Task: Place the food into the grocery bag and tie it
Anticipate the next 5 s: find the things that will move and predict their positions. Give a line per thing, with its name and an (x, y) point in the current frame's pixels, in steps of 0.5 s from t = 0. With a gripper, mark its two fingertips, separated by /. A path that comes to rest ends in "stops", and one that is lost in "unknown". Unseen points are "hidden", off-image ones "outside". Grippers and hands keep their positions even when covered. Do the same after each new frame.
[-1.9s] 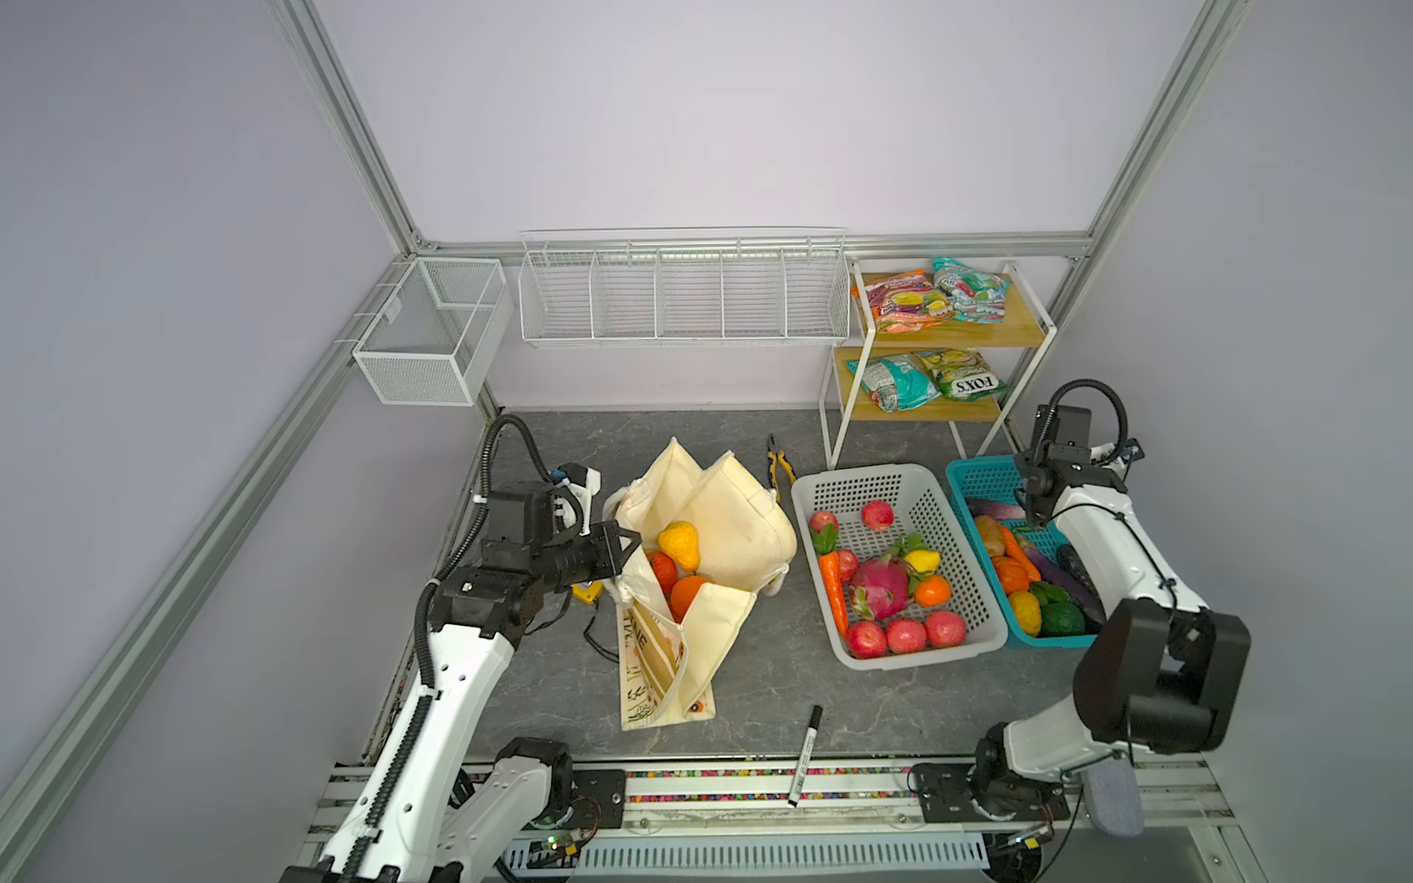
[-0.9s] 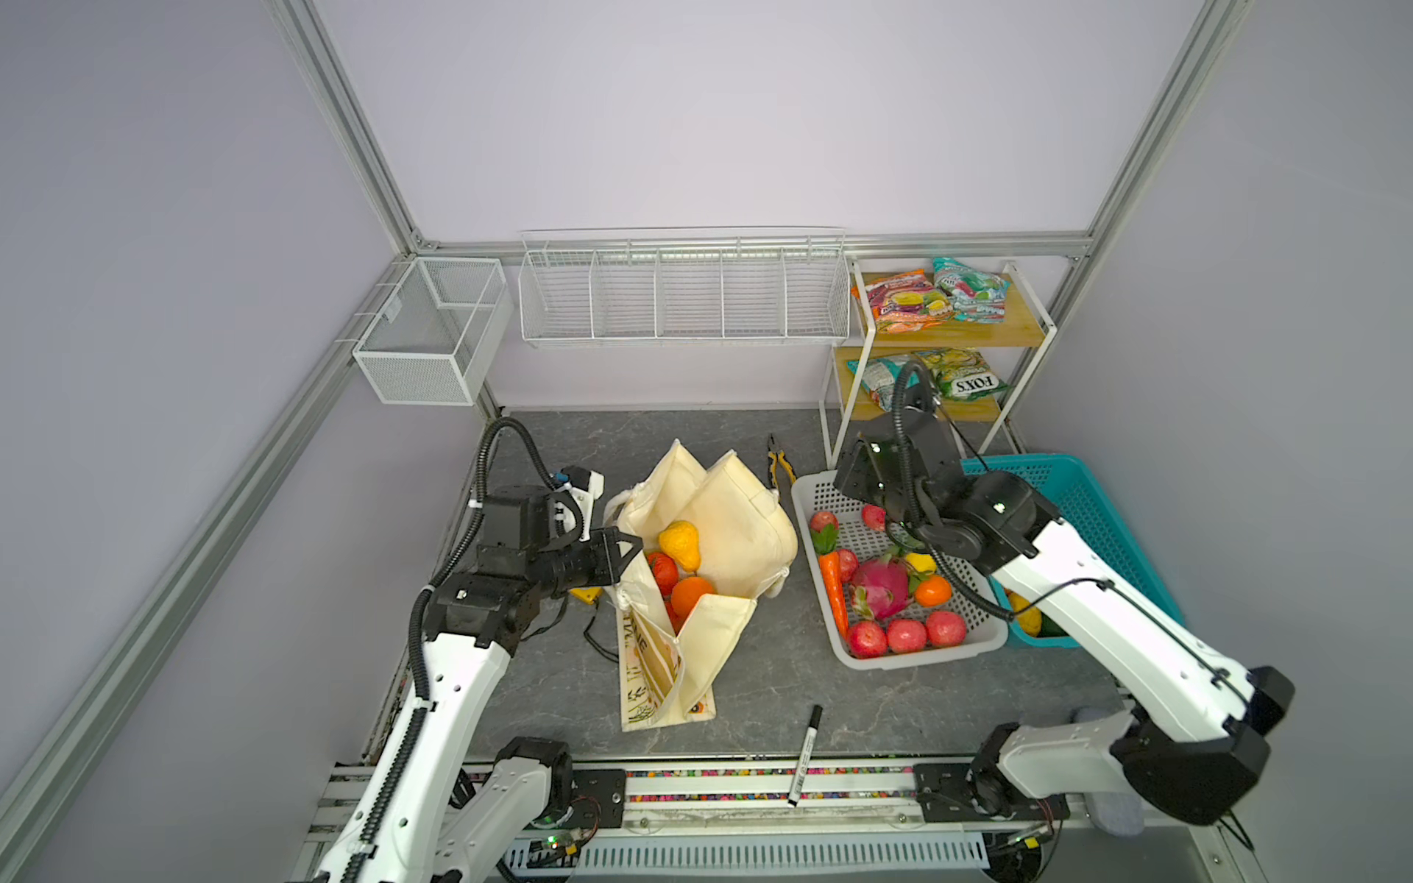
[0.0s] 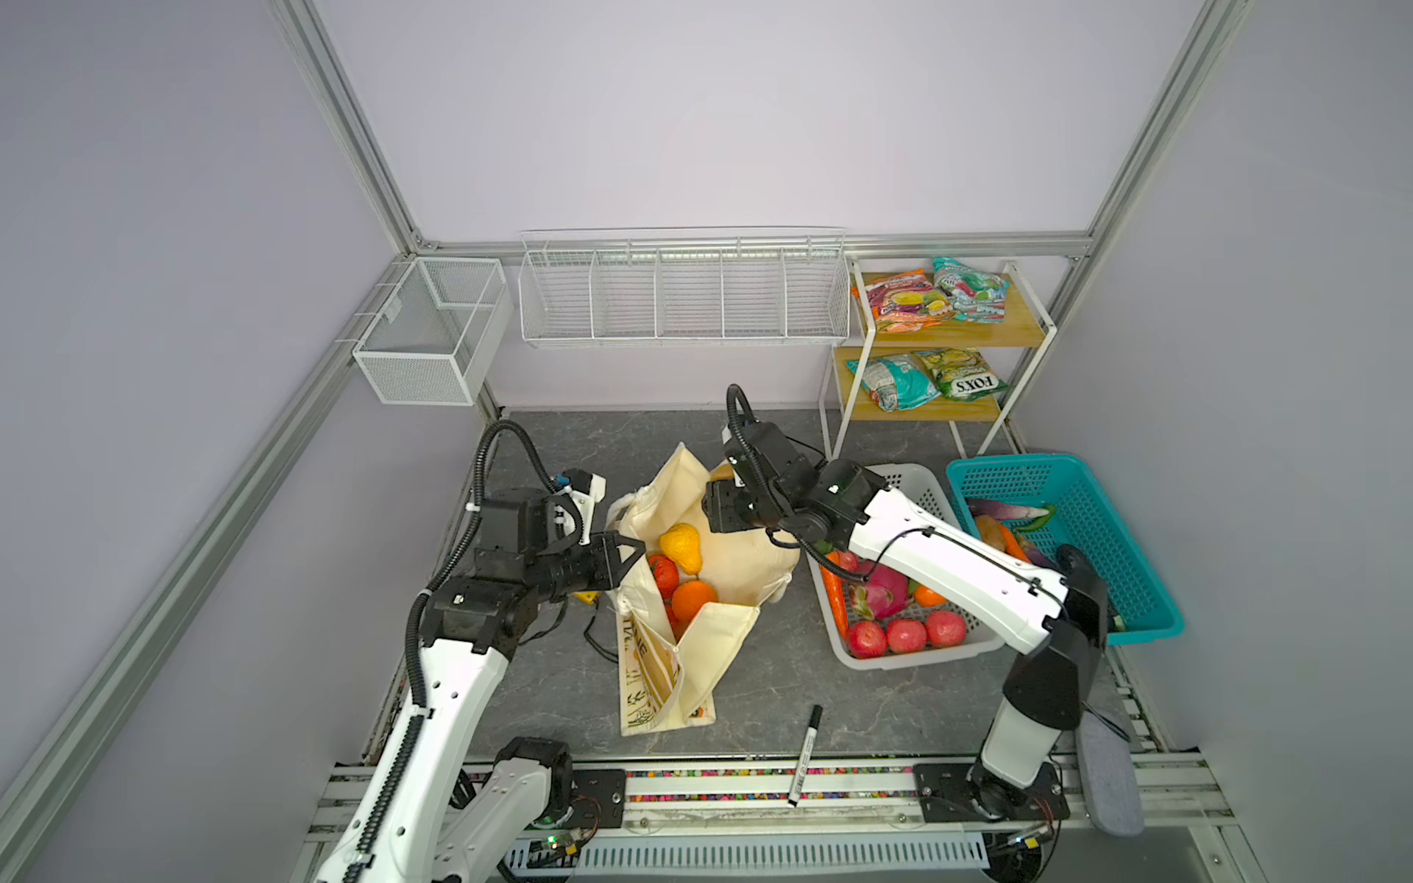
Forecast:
brown potato: (722, 479) (684, 517) (673, 539) (667, 556) hidden hidden (661, 594) stops
right gripper: (711, 479)/(724, 499) (673, 521)/(684, 539) (664, 544)/(675, 565) (656, 566)/(667, 586) (653, 574)/(665, 597) (652, 567)/(666, 594) (697, 520)/(710, 550) (790, 448)/(801, 475) (884, 376)/(893, 401) (935, 330)/(943, 351) (951, 305)/(959, 324)

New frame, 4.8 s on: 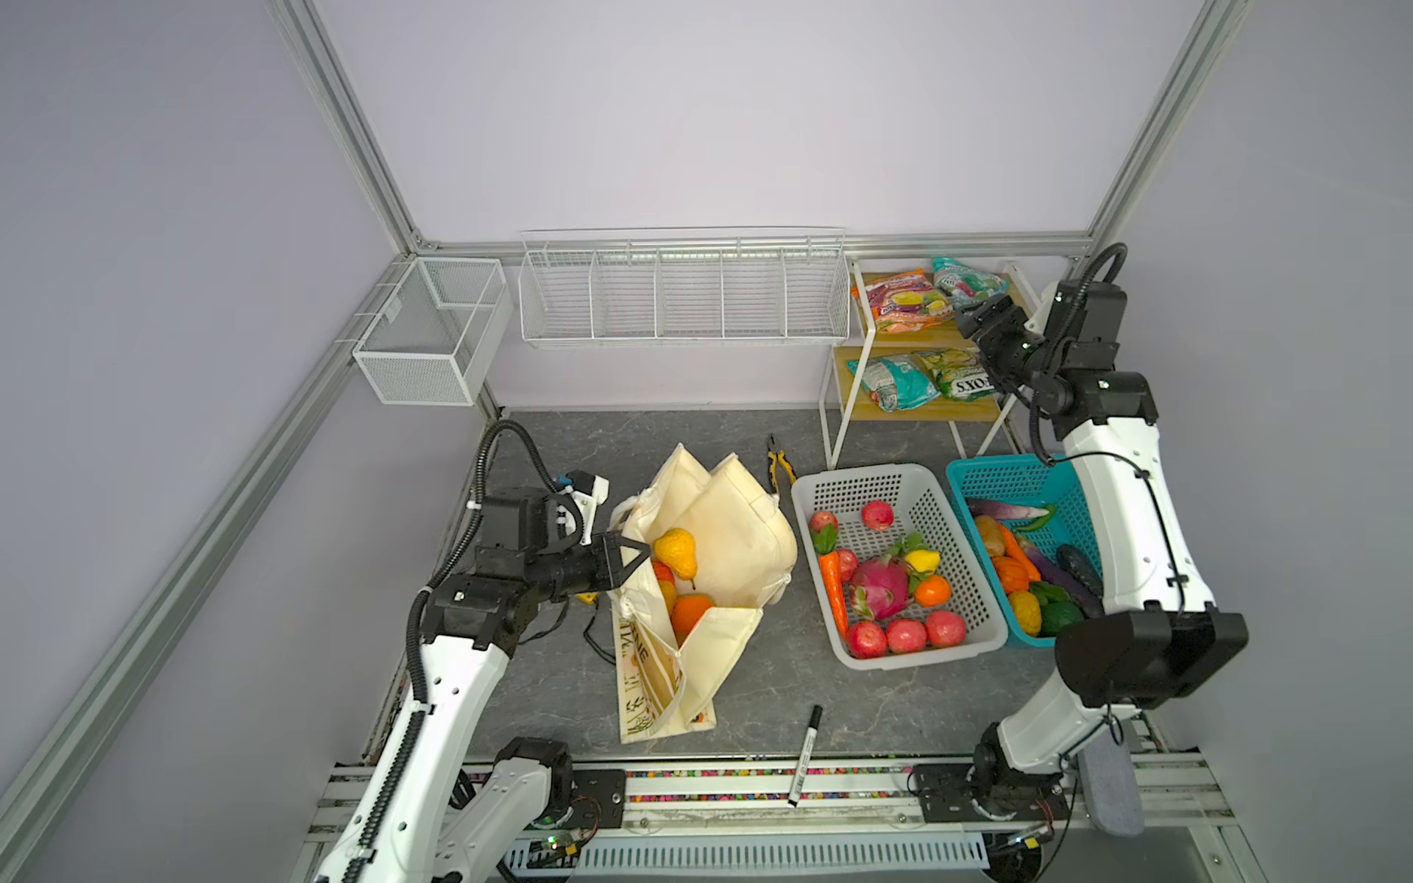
orange and pink snack packet: (903, 300) (902, 296) (901, 291) (902, 285) (910, 300) (921, 329) (921, 329) (919, 329) (937, 329) (956, 329) (869, 401)
right gripper: (958, 307)/(967, 327) (943, 302)/(950, 321) (927, 298)/(932, 316) (921, 289)/(926, 305) (931, 251)/(939, 273) (952, 217)/(962, 253) (951, 272)/(964, 308) (936, 328)/(944, 358) (953, 326)/(959, 345) (971, 322)/(976, 331) (879, 392)/(883, 400)

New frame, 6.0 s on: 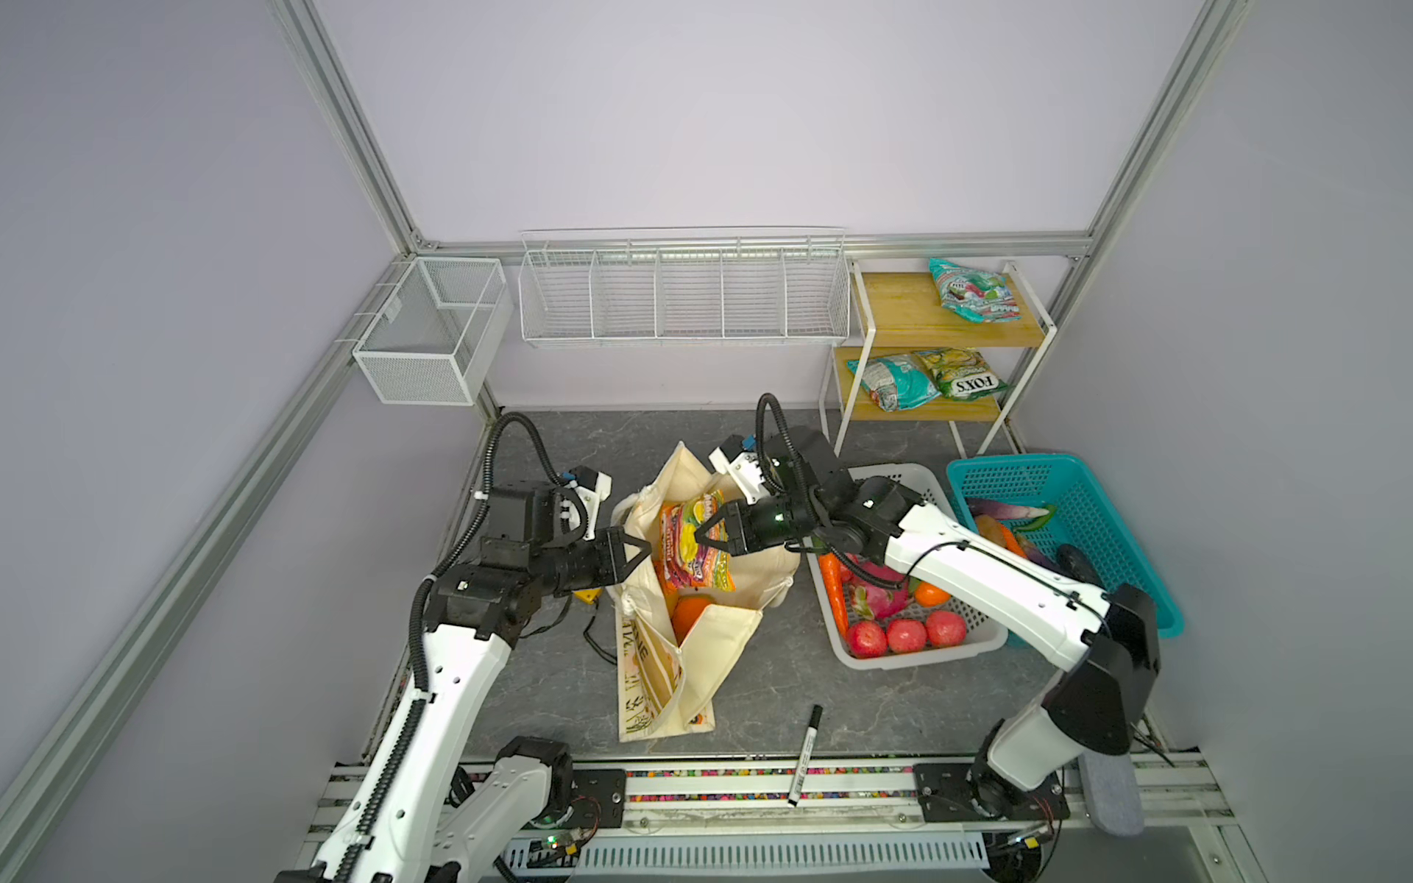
orange and pink snack packet: (695, 545) (679, 578) (681, 587) (688, 590) (691, 592) (689, 592) (711, 587) (714, 576) stops
yellow mango: hidden (660, 558) (662, 558) (664, 558) (665, 558) (665, 558) (700, 550) (711, 541) stops
red tomato: (662, 576) hidden hidden hidden hidden hidden (695, 572) (689, 565) stops
left gripper: (651, 543)/(651, 550) (644, 547)/(644, 553) (642, 547)/(642, 554) (642, 547)/(642, 554) (642, 547)/(642, 554) (642, 547)/(642, 554) (641, 543)/(641, 550) (646, 530)/(646, 537) (648, 509)/(645, 522) (642, 511)/(639, 528) (633, 531)/(634, 548)
right gripper: (695, 532)/(698, 539) (659, 565)/(663, 574) (696, 565)/(699, 577) (751, 556)/(754, 572) (769, 561)/(771, 578) (770, 574)/(774, 584) (773, 560)/(778, 567) (782, 548)/(786, 555) (789, 547)/(793, 553) stops

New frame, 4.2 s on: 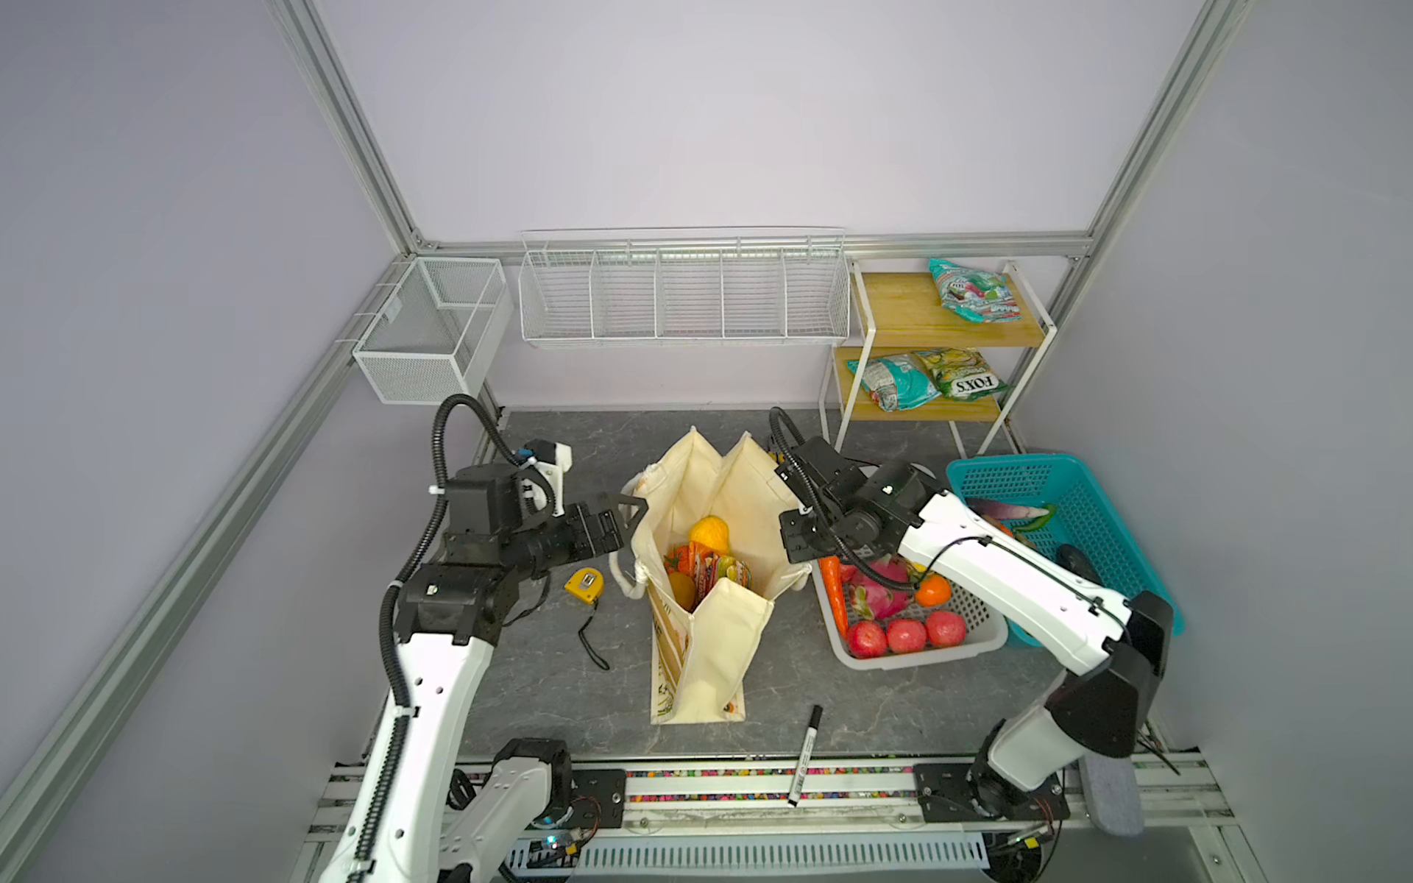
left gripper: (647, 499)/(642, 517) (638, 519)/(637, 536) (629, 539)/(632, 556) (620, 558)/(627, 576) (614, 560)/(619, 573) (592, 545)/(595, 554) (565, 551)/(569, 560) (554, 554)/(559, 563) stops
right gripper: (790, 547)/(795, 554) (793, 547)/(798, 553) (796, 546)/(801, 553) (799, 545)/(804, 552) (792, 542)/(796, 549) (773, 541)/(777, 547) (763, 541)/(767, 547) (754, 537)/(764, 549) (746, 499)/(761, 522) (797, 477)/(811, 502) (835, 510)/(846, 531)

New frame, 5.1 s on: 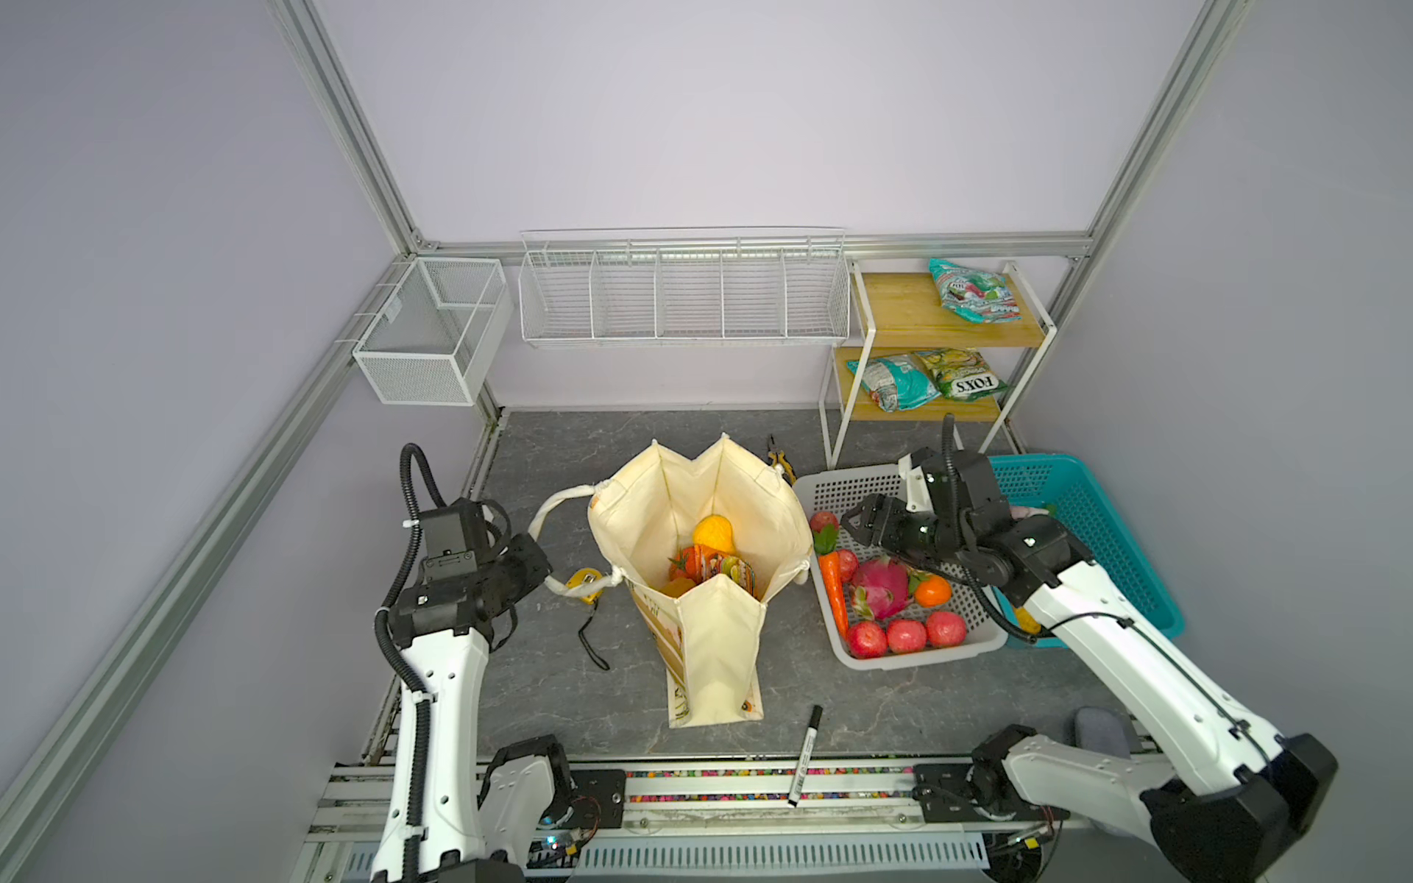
cream canvas tote bag: (702, 567) (700, 567) (700, 567) (700, 567) (698, 565) (702, 565) (698, 573) (704, 584) (709, 588) stops
orange and pink snack packet: (718, 570) (718, 570) (718, 570) (718, 570) (714, 571) (713, 574) (701, 586) (708, 602) stops
left gripper: (543, 556)/(548, 565) (539, 556)/(543, 565) (539, 556)/(543, 565) (537, 554)/(541, 563) (531, 545)/(535, 554) (528, 506)/(532, 515) (561, 458)/(563, 467) (627, 434)/(627, 441) (653, 418)/(653, 424) (662, 419)/(662, 427) (677, 434)/(677, 442)
right gripper: (841, 519)/(852, 539) (832, 539)/(843, 563) (810, 543)/(819, 565) (804, 563)/(810, 576) (805, 543)/(808, 552) (830, 490)/(832, 497) (799, 467)/(802, 474) (750, 464)/(752, 470) (703, 489)/(705, 496) (683, 489)/(686, 500) (676, 468)/(680, 488)

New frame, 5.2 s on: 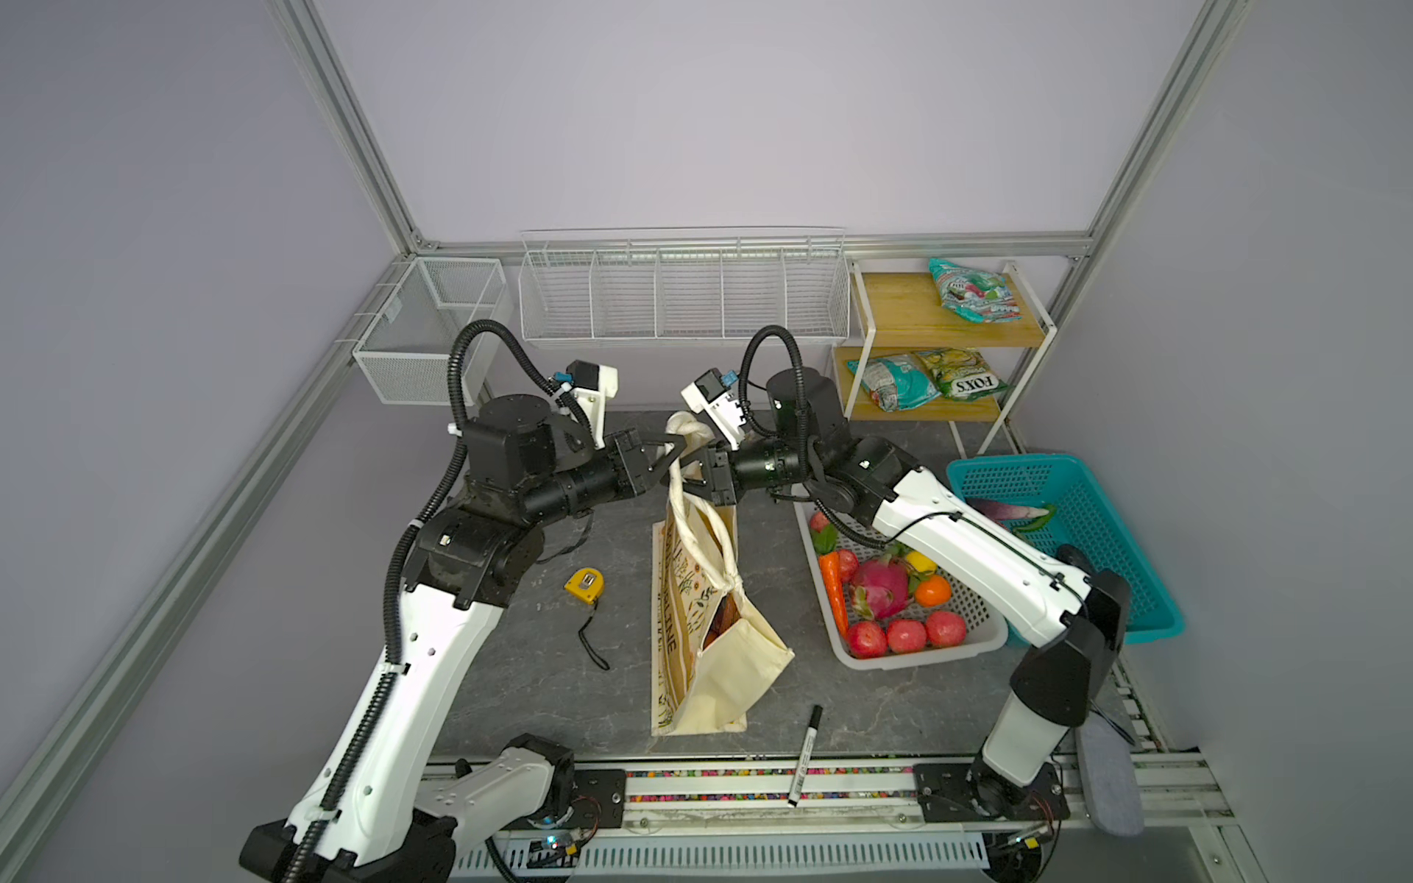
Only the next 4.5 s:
cream canvas tote bag: (713, 596) (709, 590) (713, 587) (715, 592) (709, 599) (700, 595) (692, 589) (684, 583) (692, 587) (698, 592)
orange and pink snack packet: (711, 609) (704, 599) (708, 594) (711, 594) (708, 600) hidden hidden hidden (694, 585) (702, 587)
left gripper: (682, 439)/(682, 448) (685, 442)/(681, 454) (649, 441)/(644, 454) (653, 430)/(652, 443) (679, 436)/(678, 448) (676, 455)/(675, 468) (665, 471)/(665, 487) (654, 488)/(656, 506) (678, 437)/(675, 453) (680, 430)/(673, 452)
right gripper: (673, 459)/(678, 483) (663, 461)/(669, 482) (667, 475)/(671, 489) (665, 487)/(669, 503) (663, 481)/(670, 501) (658, 468)/(663, 485) (649, 457)/(653, 470) (640, 446)/(642, 455) (658, 453)/(660, 464) (662, 464)/(664, 473)

